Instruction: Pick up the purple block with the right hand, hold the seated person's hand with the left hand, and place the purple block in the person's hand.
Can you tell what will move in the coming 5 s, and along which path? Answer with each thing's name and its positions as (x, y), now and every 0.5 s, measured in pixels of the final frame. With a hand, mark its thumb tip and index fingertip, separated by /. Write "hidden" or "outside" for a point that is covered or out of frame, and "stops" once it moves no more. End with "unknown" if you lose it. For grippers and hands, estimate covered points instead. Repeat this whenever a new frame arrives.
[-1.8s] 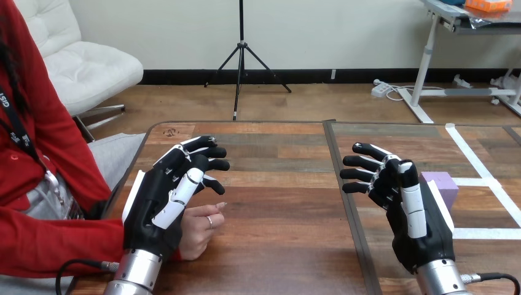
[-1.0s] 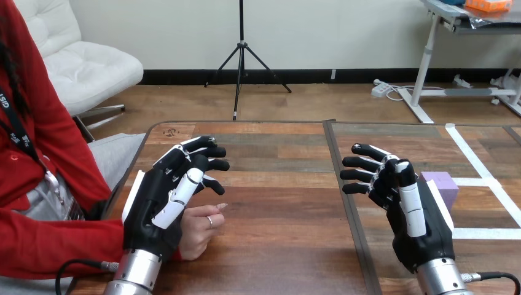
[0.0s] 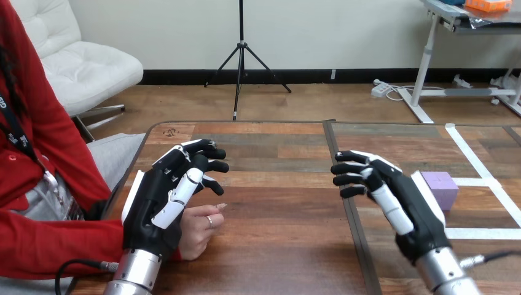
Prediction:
left robot hand: (201, 158)/(215, 144) (204, 160)/(216, 146) (206, 162)/(217, 147) (207, 162)/(217, 148) (209, 163)/(217, 149) (210, 164)/(218, 150) (211, 164)/(219, 151) stops
right robot hand: (366, 172)/(336, 156) (365, 155)/(350, 136) (367, 140)/(366, 118) (373, 131)/(385, 106) (382, 134)/(408, 103) (390, 153)/(422, 121) (399, 171)/(437, 139) (404, 190)/(444, 155) (408, 205)/(448, 169) (409, 212)/(448, 173) (409, 216)/(446, 173)

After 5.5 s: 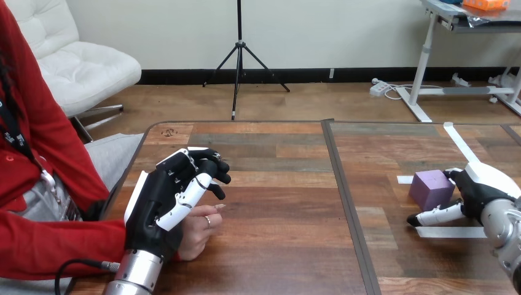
purple block: (431, 191) (431, 190) (431, 190) (430, 191) (428, 194) (424, 201) (423, 205) (425, 206) (424, 206) (420, 205) (415, 203)
left robot hand: (211, 163)/(219, 156) (212, 164)/(220, 157) (212, 164)/(220, 158) (212, 164)/(220, 158) (212, 164)/(220, 159) (212, 164)/(220, 159) (212, 165)/(220, 159) (212, 165)/(221, 160) (215, 166)/(222, 160) (223, 173)/(225, 162) (220, 178)/(212, 144)
right robot hand: (409, 220)/(444, 173) (405, 218)/(440, 169) (403, 215)/(440, 168) (400, 212)/(437, 168) (399, 210)/(429, 171) (398, 210)/(419, 177) (399, 208)/(414, 182) (400, 207)/(414, 183) (400, 208)/(415, 184) (396, 206)/(411, 182) (392, 205)/(406, 181)

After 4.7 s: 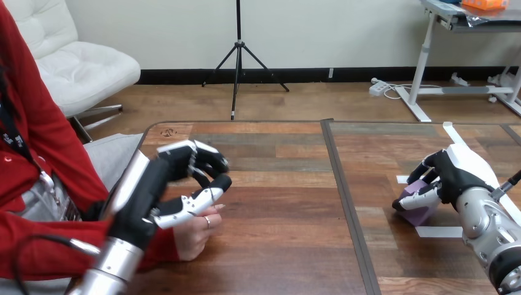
purple block: (418, 203) (413, 204) (409, 202) (404, 198) (402, 194) (401, 187) (399, 172) (397, 157) (392, 143) (386, 130) (383, 121)
left robot hand: (227, 179)/(225, 163) (215, 178)/(204, 131) (209, 194)/(199, 129) (195, 195)/(187, 119) (182, 209)/(182, 133) (177, 235)/(186, 163) (184, 239)/(191, 166) (190, 242)/(197, 170) (193, 241)/(204, 169) (188, 243)/(202, 172) (183, 251)/(198, 182)
right robot hand: (394, 205)/(409, 180) (390, 205)/(404, 181) (388, 204)/(401, 180) (383, 200)/(396, 175) (380, 196)/(394, 171) (379, 190)/(393, 165) (377, 175)/(392, 149) (375, 160)/(391, 133) (370, 147)/(386, 120) (364, 135)/(379, 107) (359, 127)/(374, 97)
person's hand with ring: (223, 206)/(217, 222) (225, 206)/(218, 222) (224, 204)/(218, 222) (225, 205)/(218, 222) (236, 213)/(225, 225) (245, 219)/(232, 230) stops

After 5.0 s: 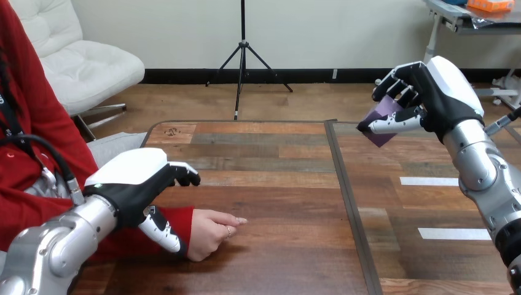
left robot hand: (183, 251)/(198, 182) (180, 256)/(196, 187) (177, 257)/(195, 190) (174, 255)/(194, 190) (171, 253)/(193, 190) (162, 264)/(185, 199) (160, 270)/(183, 205) (162, 271)/(186, 206) (165, 267)/(186, 204) (167, 261)/(186, 201) (170, 256)/(186, 198)

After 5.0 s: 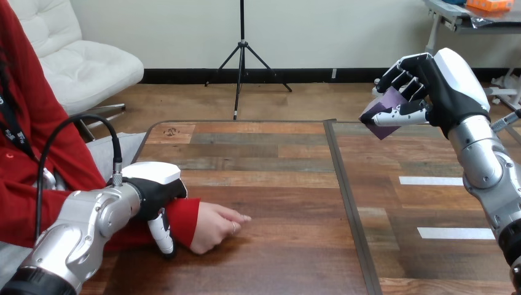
purple block: (385, 113) (385, 113) (385, 112) (384, 111) (383, 111) (381, 114) (378, 117) (375, 118) (375, 120) (374, 126) (374, 132)
left robot hand: (170, 256)/(186, 198) (173, 253)/(186, 196) (177, 249)/(186, 195) (180, 249)/(186, 195) (182, 248)/(185, 196) (185, 245)/(183, 193) (186, 236)/(180, 183) (190, 223)/(180, 171) (197, 214)/(185, 163) (201, 216)/(189, 165) (203, 219)/(192, 168)
right robot hand: (361, 119)/(379, 90) (361, 119)/(379, 90) (362, 117)/(379, 88) (362, 117)/(379, 87) (361, 117)/(379, 87) (359, 119)/(377, 89) (355, 121)/(374, 92) (353, 122)/(372, 93) (353, 123)/(372, 95) (353, 129)/(371, 101) (352, 135)/(371, 108)
person's hand with ring: (250, 218)/(238, 228) (252, 215)/(239, 224) (252, 208)/(242, 218) (251, 206)/(242, 217) (252, 207)/(244, 219) (251, 202)/(246, 215) (248, 186)/(252, 201) (247, 168)/(260, 184) (252, 155)/(267, 172) (255, 153)/(270, 171) (256, 155)/(271, 171)

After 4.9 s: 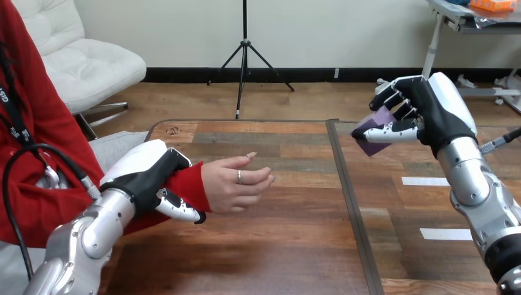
purple block: (374, 131) (374, 136) (367, 141) (360, 144) (353, 147) (353, 147) (353, 147) (353, 147) (353, 147) (344, 149) (336, 152)
left robot hand: (203, 218)/(191, 167) (206, 221)/(195, 170) (213, 222)/(202, 170) (221, 219)/(210, 168) (229, 217)/(217, 166) (237, 216)/(225, 165) (243, 215)/(231, 165) (246, 217)/(235, 166) (249, 218)/(238, 168) (252, 219)/(240, 169) (253, 220)/(241, 170)
right robot hand: (353, 134)/(371, 107) (352, 139)/(370, 112) (345, 143)/(363, 117) (339, 146)/(356, 120) (332, 148)/(349, 123) (330, 150)/(348, 124) (330, 150)/(348, 124) (330, 150)/(348, 124) (330, 150)/(348, 124) (323, 151)/(341, 126) (317, 152)/(335, 129)
person's hand with ring: (256, 154)/(270, 170) (257, 156)/(272, 173) (263, 158)/(279, 174) (270, 154)/(289, 172) (277, 149)/(298, 170) (282, 147)/(308, 170) (287, 143)/(316, 170) (290, 145)/(320, 171) (293, 146)/(323, 172) (294, 147)/(327, 174) (296, 147)/(330, 174)

